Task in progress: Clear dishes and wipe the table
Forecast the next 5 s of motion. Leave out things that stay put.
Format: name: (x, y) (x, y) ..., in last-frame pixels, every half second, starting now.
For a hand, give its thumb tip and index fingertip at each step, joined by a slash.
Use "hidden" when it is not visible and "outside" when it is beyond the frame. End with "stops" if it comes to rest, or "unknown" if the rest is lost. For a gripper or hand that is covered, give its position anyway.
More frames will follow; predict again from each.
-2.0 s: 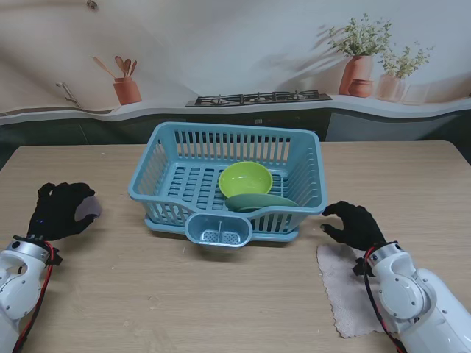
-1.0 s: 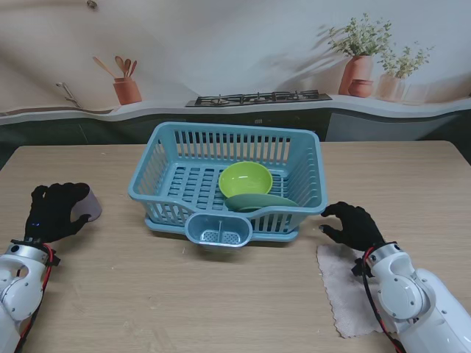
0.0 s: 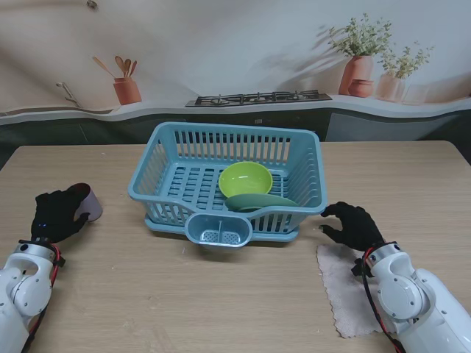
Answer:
purple cup: (85, 202) (84, 202) (81, 202) (77, 199) (77, 196) (82, 191) (88, 177) (94, 160) (102, 147) (130, 136) (166, 129)
left robot hand: (88, 215)/(88, 190) (87, 215)/(85, 196) (86, 215)/(82, 200) (82, 210)/(80, 197) (84, 206)/(80, 192) (88, 199)/(86, 184) (94, 187)/(93, 170) (99, 171)/(100, 153) (105, 158)/(107, 139) (132, 146)/(132, 125) (167, 136)/(168, 114)

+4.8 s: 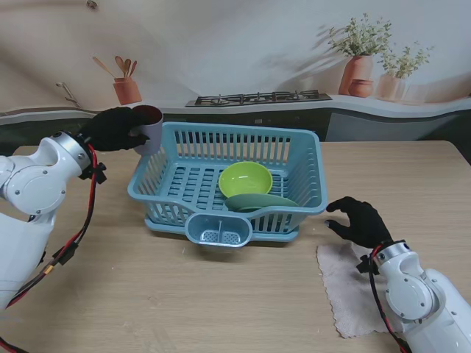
purple cup: (146, 130) (188, 128) (205, 133) (203, 141) (201, 149) (198, 156) (196, 158) (194, 160) (193, 163) stops
left robot hand: (148, 138)/(148, 117) (190, 133)/(191, 111) (208, 138)/(210, 115) (207, 146)/(207, 125) (206, 155)/(206, 135) (204, 161)/(205, 141) (202, 163)/(205, 143) (199, 164)/(203, 146) (198, 167)/(200, 149) (198, 168)/(201, 149) (201, 166)/(203, 150)

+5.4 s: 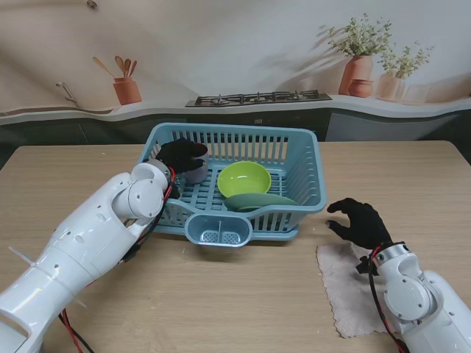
left robot hand: (204, 163)/(206, 149) (202, 159)/(206, 150) (203, 152)/(206, 142) (200, 146)/(202, 135) (182, 149)/(184, 138) (155, 158)/(156, 146) (132, 167)/(132, 154) (119, 177)/(119, 164) (116, 195)/(116, 182) (114, 212)/(113, 199) (114, 225)/(112, 211)

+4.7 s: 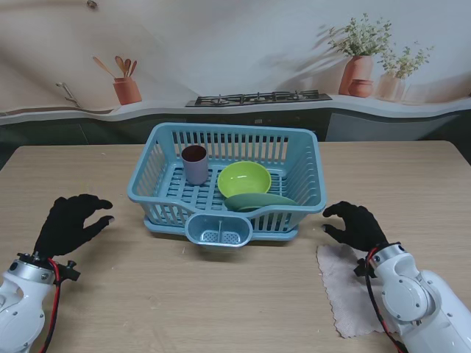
light grey cloth: (366, 289) (366, 289) (366, 289) (366, 289) (366, 289) (365, 289) (363, 284) (359, 268) (359, 263) (359, 263) (354, 259)
left robot hand: (113, 219)/(112, 206) (115, 229)/(112, 215) (116, 235)/(113, 221) (116, 239)/(113, 225) stops
right robot hand: (322, 227)/(324, 215) (325, 232)/(325, 218) (331, 248)/(329, 229) (338, 269)/(333, 243) (340, 286)/(332, 254) (346, 281)/(331, 253) (346, 263)/(333, 245) (345, 244)/(337, 229) (342, 245)/(340, 233) (345, 260)/(338, 238) (346, 251)/(335, 231)

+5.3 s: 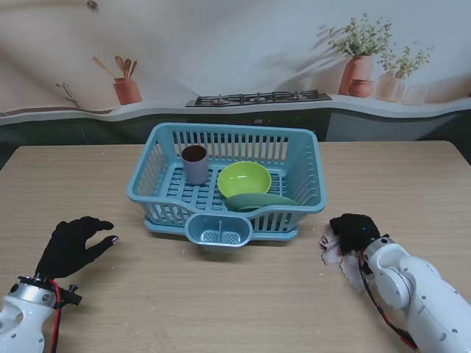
light grey cloth: (350, 253) (352, 257) (363, 270) (357, 254) (354, 251) (357, 255) (360, 258) (353, 242) (372, 272) (362, 255) (365, 263)
left robot hand: (117, 239)/(113, 227) (116, 238)/(112, 226) (114, 239)/(109, 226) (112, 240)/(107, 227) (111, 241)/(106, 228) (110, 247)/(105, 234) (110, 253)/(105, 241) stops
right robot hand: (341, 243)/(332, 225) (343, 246)/(334, 229) (352, 258)/(343, 240) (346, 243)/(337, 226) (343, 241)/(334, 224) (346, 245)/(337, 228) (350, 248)/(340, 231) (343, 233)/(334, 215) (360, 261)/(351, 243) (350, 244)/(341, 227) (353, 252)/(344, 235)

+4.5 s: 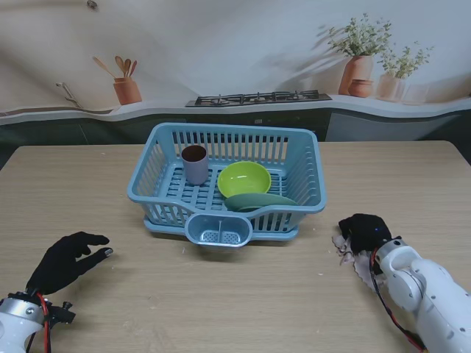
light grey cloth: (361, 254) (365, 263) (369, 271) (360, 252) (357, 246) (360, 256) (363, 256) (355, 240) (369, 266) (368, 282) (338, 285)
right robot hand: (350, 243)/(341, 226) (354, 253)/(344, 236) (357, 261)/(348, 244) (348, 242)/(339, 226) (345, 237)/(336, 220) (348, 246)/(339, 229) (349, 246)/(341, 229) (342, 232)/(333, 215) (355, 256)/(346, 239) (353, 271)/(343, 254) (322, 275)/(311, 259)

